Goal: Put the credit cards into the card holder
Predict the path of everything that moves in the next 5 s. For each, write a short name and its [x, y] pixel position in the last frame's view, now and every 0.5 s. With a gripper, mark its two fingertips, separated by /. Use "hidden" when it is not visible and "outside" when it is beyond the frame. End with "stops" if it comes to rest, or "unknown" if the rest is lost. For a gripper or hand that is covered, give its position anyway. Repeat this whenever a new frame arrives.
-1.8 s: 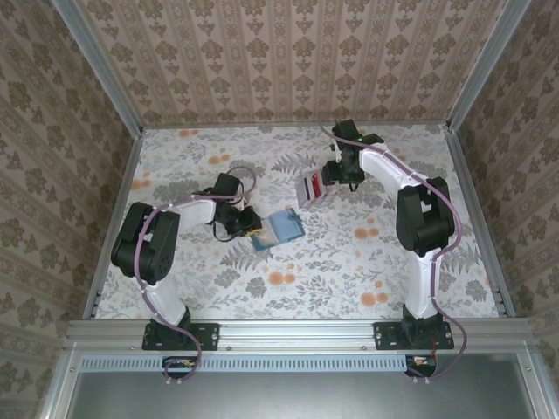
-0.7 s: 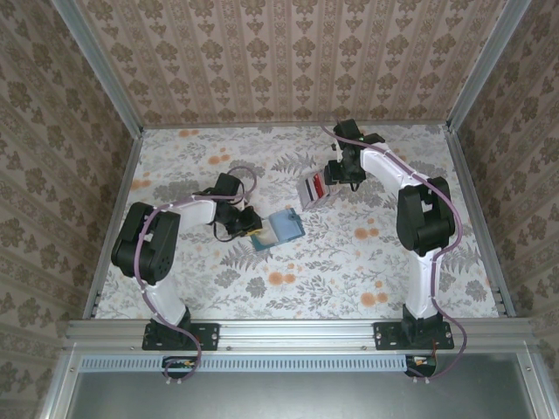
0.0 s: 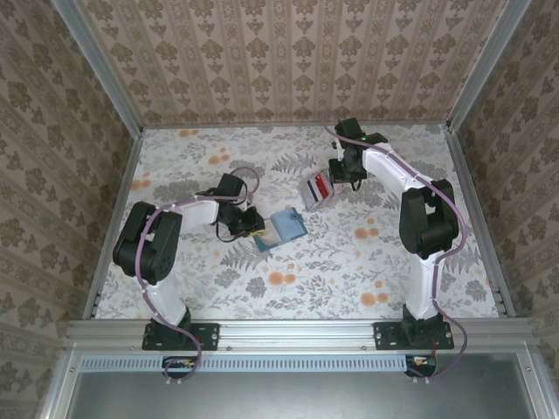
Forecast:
blue card holder: [279, 229] [280, 229] [280, 229] [280, 229] [279, 229] [279, 229] [278, 226] [278, 222] [277, 219] [276, 216] [272, 217]
pale card with black stripe: [332, 182] [334, 180] [336, 179] [327, 183] [310, 193] [294, 202] [287, 210] [286, 217] stops
robot's left gripper: [260, 231]/[263, 230] [260, 231]/[263, 230] [260, 231]/[264, 229] [262, 209]/[267, 207] [258, 234]/[262, 233] [270, 253]/[274, 252] [288, 231]/[294, 229] [250, 214]/[256, 212] [254, 226]/[260, 224] [256, 225]/[261, 223] [247, 226]/[255, 223]
robot's right gripper: [337, 179]/[342, 179] [338, 177]/[338, 177] [338, 171]/[338, 171] [321, 238]/[321, 238] [306, 233]/[306, 233] [286, 207]/[286, 207] [309, 197]/[309, 197] [288, 210]/[288, 210] [288, 223]/[288, 223] [285, 218]/[285, 218] [284, 217]/[284, 217]

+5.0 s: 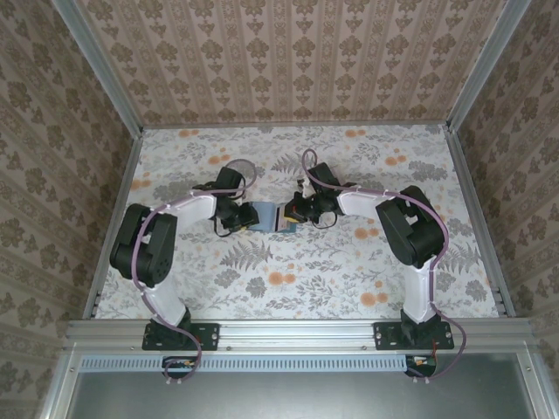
pale card with black stripe: [285, 218] [283, 219] [281, 218] [280, 217] [279, 215] [276, 213] [275, 212] [276, 213] [273, 212] [270, 211] [268, 210]
robot's right gripper: [284, 217]/[284, 217] [282, 218]/[282, 219] [280, 217]/[280, 217] [281, 217]/[281, 217] [277, 215]/[278, 215] [275, 210]/[275, 210] [272, 213]/[274, 213] [282, 212]/[288, 212] [280, 210]/[282, 210] [276, 216]/[278, 216] [267, 214]/[268, 214]

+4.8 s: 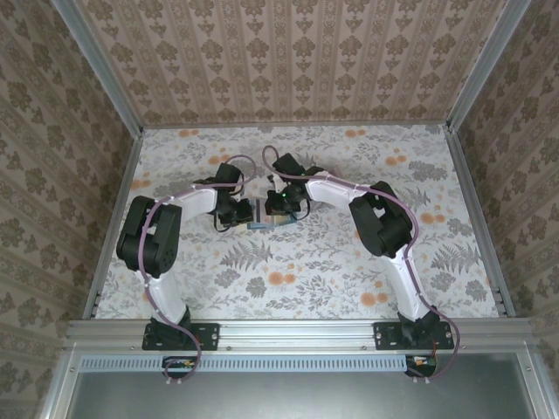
robot's left gripper: [246, 222]/[249, 221] [246, 222]/[249, 221] [246, 222]/[248, 221] [246, 221]/[248, 220] [246, 222]/[247, 220] [246, 222]/[247, 220] [246, 222]/[247, 220] [246, 222]/[247, 221] [245, 216]/[247, 214] [274, 206]/[276, 205] [267, 211]/[269, 210]
robot's right gripper: [268, 214]/[269, 214] [265, 213]/[271, 213] [256, 223]/[270, 220] [253, 222]/[275, 214] [253, 222]/[274, 215] [258, 221]/[275, 215] [267, 215]/[276, 214] [269, 213]/[281, 213] [277, 213]/[280, 213] stops

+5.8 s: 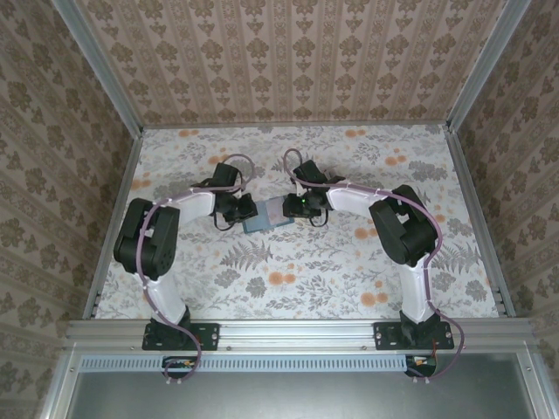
pale pink patterned card: hidden hidden hidden hidden hidden [332, 182] [333, 182] [334, 182] [335, 181] [333, 177] [299, 192]
robot's left gripper: [252, 216]/[254, 215] [248, 215]/[252, 213] [263, 193]/[269, 192] [290, 186]/[298, 184] [303, 192]/[311, 191] [304, 196]/[312, 194] [304, 196]/[312, 194] [304, 196]/[312, 194] [304, 196]/[312, 194] [301, 197]/[309, 194] [265, 195]/[274, 192]
robot's right gripper: [286, 213]/[294, 213] [287, 210]/[295, 211] [301, 187]/[313, 187] [336, 174]/[354, 174] [334, 181]/[352, 179] [336, 182]/[352, 181] [338, 181]/[354, 179] [340, 178]/[351, 177] [341, 177]/[341, 177] [338, 172]/[338, 172] [303, 192]/[303, 192]

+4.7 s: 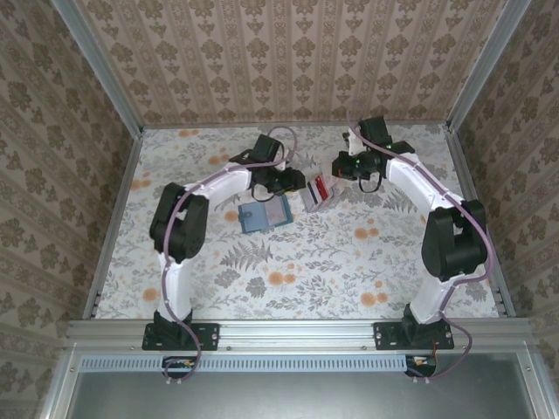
pale pink patterned card: [331, 175] [277, 204] [274, 212] [271, 212] [268, 210] [264, 210] [260, 212] [258, 214] [256, 217] stops
robot's left gripper: [296, 190]/[304, 187] [248, 216]/[256, 213] [235, 235]/[243, 232] [234, 235]/[241, 233] [235, 235]/[241, 233] [235, 235]/[241, 233] [236, 235]/[242, 233] [236, 235]/[242, 233] [236, 234]/[242, 232] [240, 202]/[246, 200] [245, 199]/[251, 197]
robot's right gripper: [332, 172]/[333, 172] [283, 204]/[283, 204] [276, 212]/[276, 212] [273, 213]/[274, 213] [270, 211]/[270, 211] [265, 210]/[265, 210] [258, 212]/[259, 212] [257, 215]/[259, 215] [257, 220]/[263, 219] [259, 212]/[268, 210] [279, 239]/[285, 238]

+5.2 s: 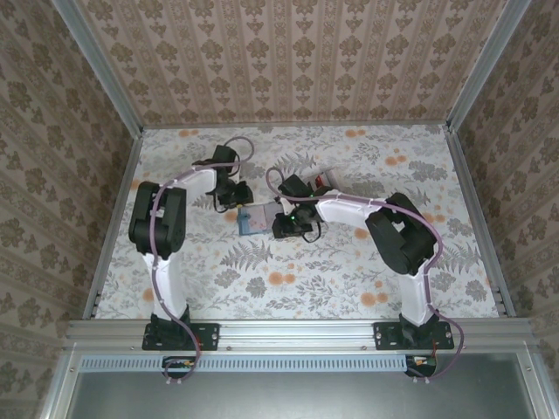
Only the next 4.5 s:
pale card with black stripe: [273, 216] hidden hidden hidden [257, 223] stops
pale pink patterned card: [256, 219] [264, 224] [273, 225] stops
robot's left gripper: [244, 205]/[249, 203] [245, 228]/[251, 227] [263, 239]/[268, 238] [260, 213]/[268, 211] [249, 202]/[258, 199] [277, 188]/[285, 185] [301, 194]/[310, 192] stops
robot's right gripper: [277, 235]/[284, 234] [272, 209]/[278, 209] [261, 209]/[269, 208] [259, 203]/[269, 202] [299, 183]/[313, 182] [332, 178]/[348, 177] [331, 182]/[347, 181] [330, 181]/[346, 179] [331, 183]/[347, 182] [334, 182]/[350, 181]

